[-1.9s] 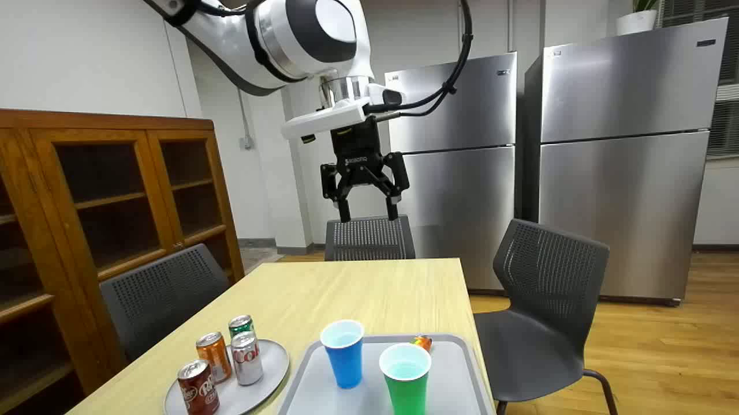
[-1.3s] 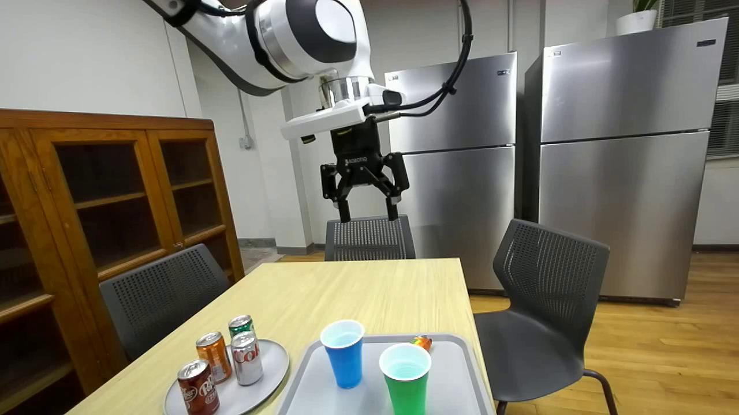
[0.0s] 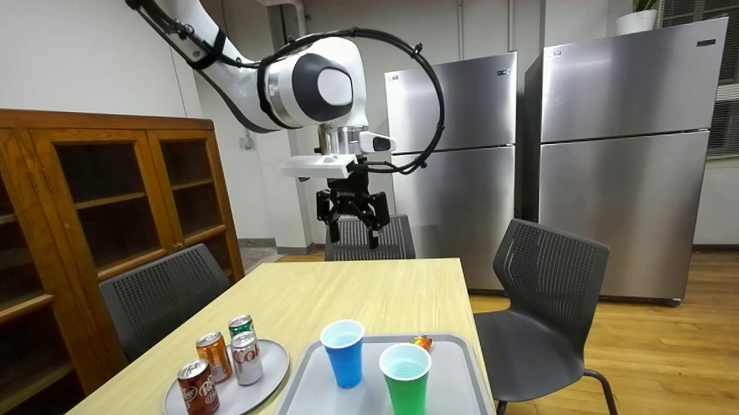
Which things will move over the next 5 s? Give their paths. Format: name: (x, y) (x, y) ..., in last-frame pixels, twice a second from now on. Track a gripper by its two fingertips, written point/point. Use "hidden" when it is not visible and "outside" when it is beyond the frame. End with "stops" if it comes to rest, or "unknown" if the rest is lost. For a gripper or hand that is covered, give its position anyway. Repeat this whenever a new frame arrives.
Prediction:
blue plastic cup: (344, 353) (344, 353) (344, 353) (344, 353) (344, 353) (344, 353) (344, 353) (345, 353) (348, 350) (348, 335) (345, 322)
gripper: (375, 248)/(338, 243) (362, 263)/(329, 256) (352, 282)/(324, 272) (345, 302)/(317, 291) (342, 319)/(315, 308) (343, 335)/(316, 323) (345, 338)/(318, 326) (341, 339)/(325, 332) (337, 336)/(336, 335) (338, 329)/(336, 328) (333, 303)/(332, 303)

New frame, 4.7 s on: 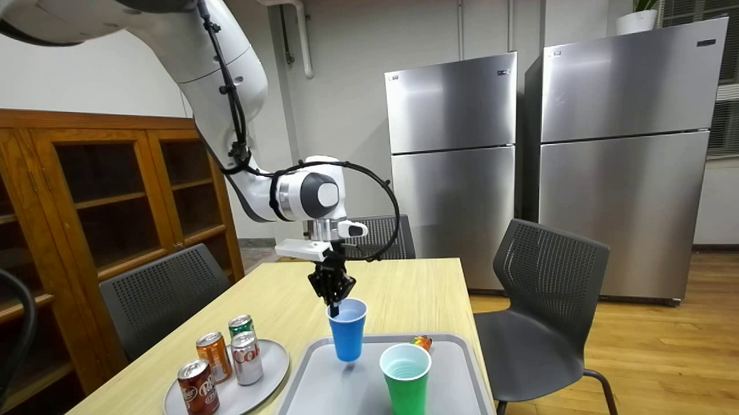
blue plastic cup: (348, 329) (344, 316) (340, 303) (337, 297) (337, 302) stops
gripper: (335, 316)/(334, 316) (330, 293)/(329, 293) (324, 285)/(323, 285) (325, 289)/(324, 289) (326, 294)/(325, 294) (327, 296)/(326, 296) (334, 291)/(318, 292) (339, 273)/(309, 276) (343, 261)/(311, 261) (350, 261)/(318, 259) (376, 268)/(343, 264)

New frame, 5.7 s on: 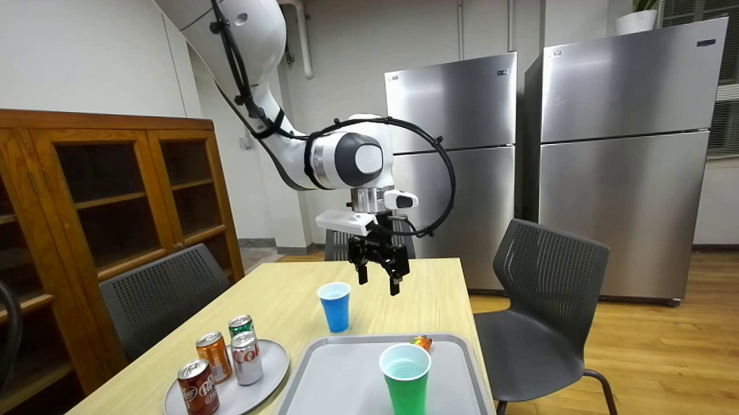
green plastic cup: (406, 382) (406, 382) (406, 382) (406, 382) (406, 382) (406, 382) (406, 382) (406, 381) (403, 380) (406, 370) (409, 337)
gripper: (396, 294)/(365, 285) (396, 294)/(365, 285) (398, 301)/(367, 291) (406, 317)/(375, 304) (403, 335)/(372, 320) (403, 348)/(372, 331) (405, 363)/(375, 346) (397, 370)/(382, 360) (391, 369)/(390, 368) (393, 361)/(392, 360) (398, 327)/(396, 326)

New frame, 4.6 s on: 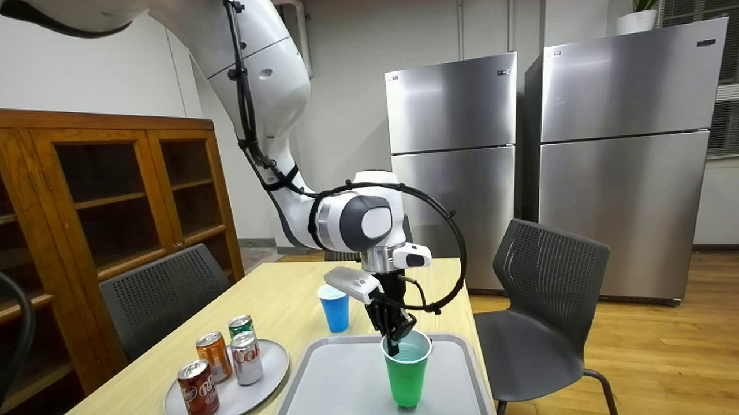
green plastic cup: (406, 368) (409, 330) (401, 307) (399, 302) (397, 298) (395, 298) (396, 302) stops
gripper: (394, 355)/(393, 354) (398, 321)/(397, 321) (390, 299)/(388, 299) (385, 292)/(384, 292) (387, 291)/(386, 291) (384, 292)/(383, 292) (386, 296)/(385, 295) (389, 298)/(387, 298) (396, 297)/(379, 294) (405, 277)/(379, 274) (409, 259)/(380, 255)

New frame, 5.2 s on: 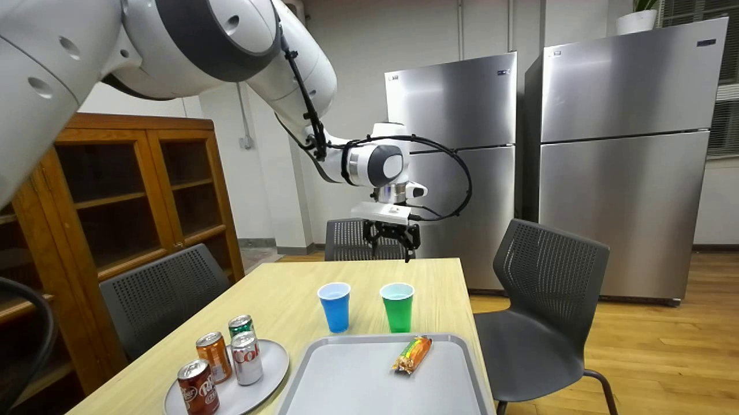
gripper: (408, 262)/(377, 257) (413, 279)/(379, 274) (417, 297)/(381, 293) (420, 305)/(384, 300) (420, 307)/(383, 302) (422, 323)/(387, 317) (426, 332)/(392, 325) (426, 345)/(392, 337) (427, 353)/(393, 344) (426, 358)/(393, 348) (422, 361)/(396, 353)

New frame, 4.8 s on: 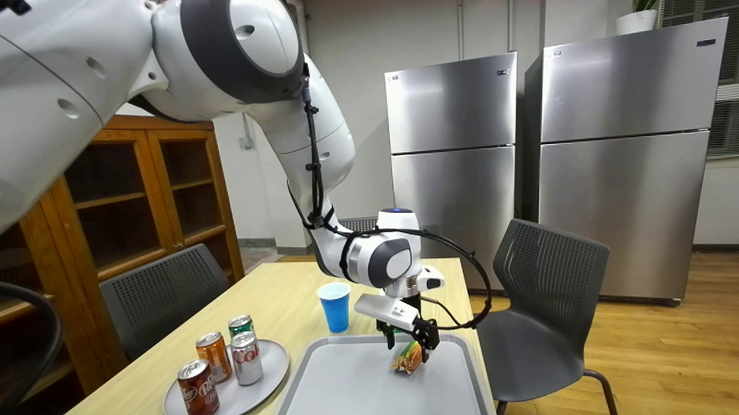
orange wrapped snack bar: (412, 354) (412, 354) (412, 342) (403, 331) (375, 329) (342, 332) (318, 335) (313, 334) (308, 332) (306, 330) (303, 329)
gripper: (425, 360)/(393, 349) (419, 362)/(403, 357) (420, 352)/(406, 348) (412, 340)/(397, 336) (381, 338)/(367, 334) (342, 339)/(328, 336) (321, 343)/(306, 341) (317, 341)/(300, 341) (317, 337)/(300, 339) (316, 335)/(299, 337) (310, 332)/(295, 334)

